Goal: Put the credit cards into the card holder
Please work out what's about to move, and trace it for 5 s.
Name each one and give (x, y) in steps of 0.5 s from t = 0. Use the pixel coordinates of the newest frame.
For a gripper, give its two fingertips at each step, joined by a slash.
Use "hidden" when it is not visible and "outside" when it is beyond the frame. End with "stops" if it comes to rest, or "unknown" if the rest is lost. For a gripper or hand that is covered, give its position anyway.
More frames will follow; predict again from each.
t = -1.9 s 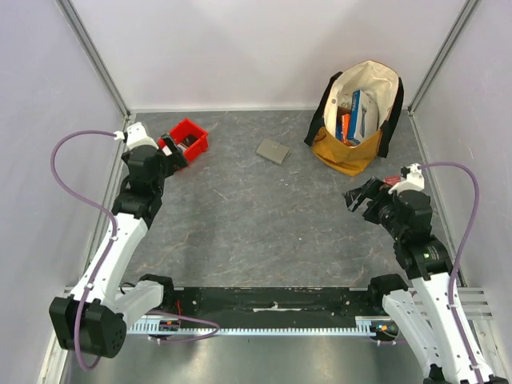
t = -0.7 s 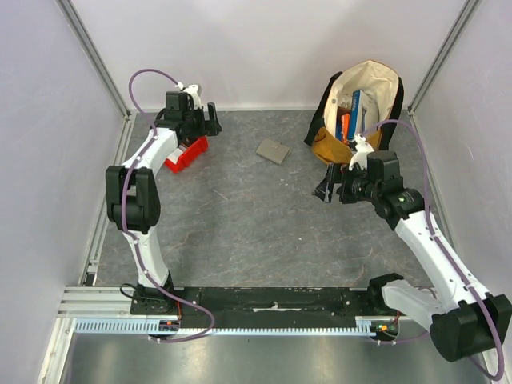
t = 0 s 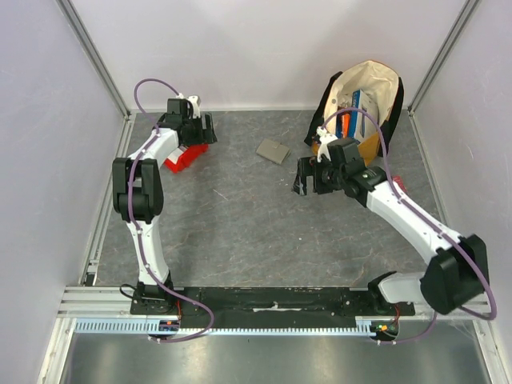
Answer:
red plastic bin with cards: (185, 145) (192, 151) (195, 154) (197, 158) (215, 166) (247, 172) (257, 173) (263, 173) stops
grey card holder: (273, 151) (273, 151) (273, 151) (278, 169) (290, 202) (290, 225) stops
robot's left gripper: (198, 143)/(217, 141) (208, 152)/(223, 150) (213, 153)/(227, 149) (218, 159)/(230, 154) (237, 169)/(248, 163) (269, 173)/(280, 166) (285, 174)/(297, 165) (260, 145)/(278, 139) (242, 133)/(255, 126) (251, 145)/(262, 140) (252, 160)/(261, 154)
robot's right gripper: (293, 188)/(316, 185) (281, 161)/(304, 158) (266, 147)/(287, 142) (272, 170)/(291, 160) (282, 211)/(303, 204) (284, 232)/(306, 228) (293, 238)/(316, 236) (276, 191)/(299, 193) (261, 193)/(282, 196) (254, 196)/(275, 199) (263, 188)/(284, 193)

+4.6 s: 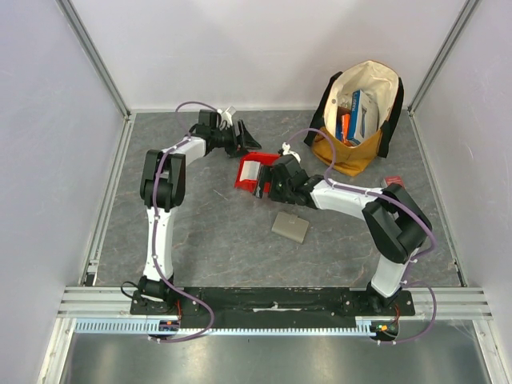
red plastic bin with cards: (263, 173) (265, 174) (267, 175) (269, 179) (270, 182) stops
grey card holder: (290, 227) (290, 227) (290, 227) (290, 227) (290, 227) (289, 228) (286, 228) (282, 230) (280, 231) (275, 234) (276, 237)
robot's left gripper: (251, 154)/(262, 148) (252, 160)/(262, 154) (253, 163)/(263, 157) (253, 169)/(263, 162) (251, 165)/(264, 157) (228, 160)/(243, 153) (218, 189)/(235, 185) (215, 211)/(231, 207) (234, 236)/(251, 233) (255, 241)/(266, 239) (266, 246)/(266, 246)
robot's right gripper: (256, 193)/(277, 197) (264, 188)/(285, 192) (269, 191)/(291, 193) (274, 197)/(295, 198) (278, 193)/(299, 188) (296, 222)/(315, 217) (298, 227)/(305, 226) (293, 231)/(293, 231) (290, 233)/(306, 233) (278, 226)/(291, 227) (280, 229)/(288, 230)

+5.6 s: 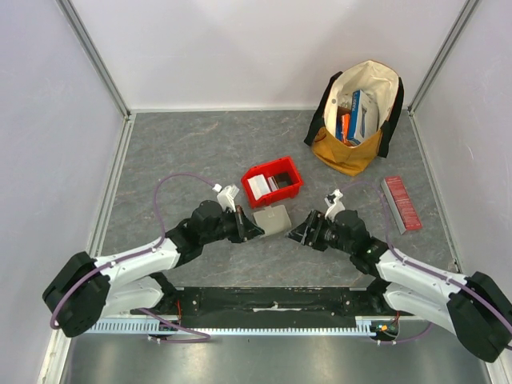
grey card holder: (272, 221) (275, 216) (278, 213) (282, 215) (282, 216) (282, 217) (280, 218) (280, 219) (278, 223) (275, 231) (272, 239)
robot's left gripper: (263, 231)/(263, 231) (267, 229)/(267, 229) (270, 227)/(272, 227) (251, 211)/(260, 209) (262, 218)/(270, 216) (260, 218)/(269, 217) (265, 215)/(269, 215) (265, 217)/(271, 216) (269, 220)/(269, 220) (259, 231)/(259, 231) (266, 240)/(266, 240)
robot's right gripper: (285, 235)/(297, 239) (279, 221)/(286, 227) (282, 216)/(282, 217) (287, 218)/(287, 218) (286, 220)/(286, 220) (286, 220)/(287, 220) (284, 222)/(284, 222) (283, 222)/(283, 223) (283, 224)/(285, 225) (294, 221)/(307, 225) (299, 229)/(313, 233)

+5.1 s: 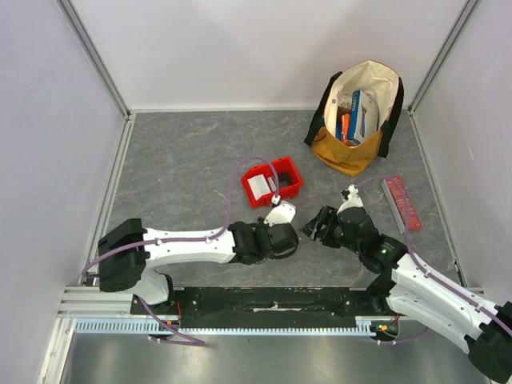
grey card holder: (272, 240) (271, 247) (270, 254) (270, 254) (270, 253) (263, 252) (263, 252) (264, 253) (266, 251) (265, 255) (266, 258)
robot's left gripper: (267, 241)/(267, 241) (283, 253)/(283, 254) (276, 259)/(291, 273) (247, 239)/(270, 248) (252, 243)/(271, 250) (245, 249)/(261, 252) (245, 249)/(258, 250) (257, 247)/(267, 248) (260, 245)/(266, 246) (255, 244)/(268, 246) (256, 242)/(268, 244)
robot's right gripper: (300, 229)/(315, 233) (314, 226)/(331, 233) (316, 233)/(333, 239) (295, 252)/(308, 255) (281, 255)/(294, 257) (264, 250)/(276, 246) (270, 253)/(284, 249) (269, 254)/(279, 252) (275, 254)/(278, 254) (276, 256)/(276, 256) (279, 256)/(280, 256)

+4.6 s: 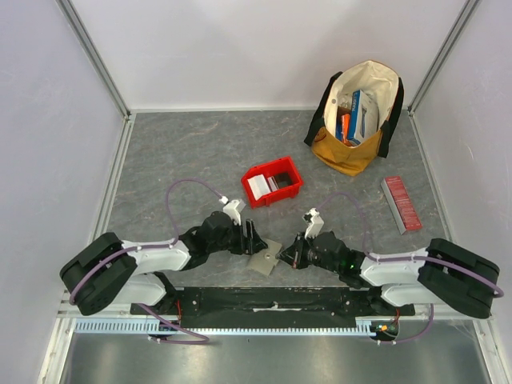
grey card holder: (265, 257) (266, 258) (266, 258) (264, 258) (264, 258) (264, 260) (263, 262) (262, 262) (258, 264) (250, 268) (250, 262)
robot's left gripper: (253, 244)/(267, 245) (258, 243)/(269, 245) (261, 249)/(266, 250) (263, 251)/(264, 251) (268, 250)/(269, 251) (267, 254)/(268, 254) (268, 254)/(268, 255) (267, 254)/(268, 255) (265, 256)/(266, 257) (261, 257)/(262, 257) (252, 250)/(253, 250)
robot's right gripper: (277, 256)/(277, 256) (278, 258)/(283, 257) (271, 256)/(279, 257) (271, 257)/(277, 257) (277, 256)/(283, 253) (273, 267)/(277, 263) (266, 263)/(270, 258) (266, 268)/(271, 263) (260, 274)/(263, 270) (251, 283)/(251, 283) (259, 286)/(263, 281)

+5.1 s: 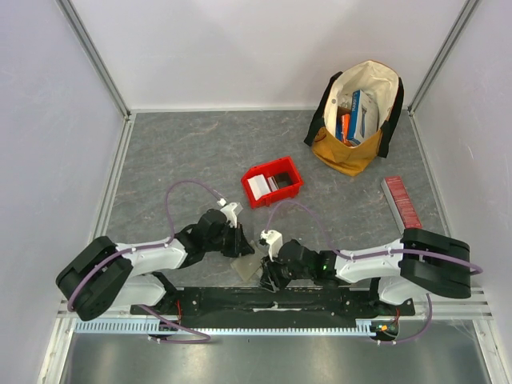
grey card holder: (250, 262) (248, 257) (250, 254) (259, 254) stops
robot's left gripper: (251, 249)/(252, 250) (245, 246)/(248, 245) (227, 241)/(238, 240) (221, 228)/(243, 226) (224, 203)/(240, 197) (236, 197)/(246, 192) (245, 197)/(250, 195) (248, 196)/(251, 195) stops
robot's right gripper: (259, 286)/(263, 281) (260, 272)/(266, 269) (268, 258)/(274, 256) (277, 239)/(288, 236) (267, 181)/(284, 181) (260, 177)/(278, 177) (258, 179)/(274, 179) (254, 181)/(268, 182) (257, 180)/(268, 181) (259, 179)/(268, 180) (263, 178)/(267, 179)

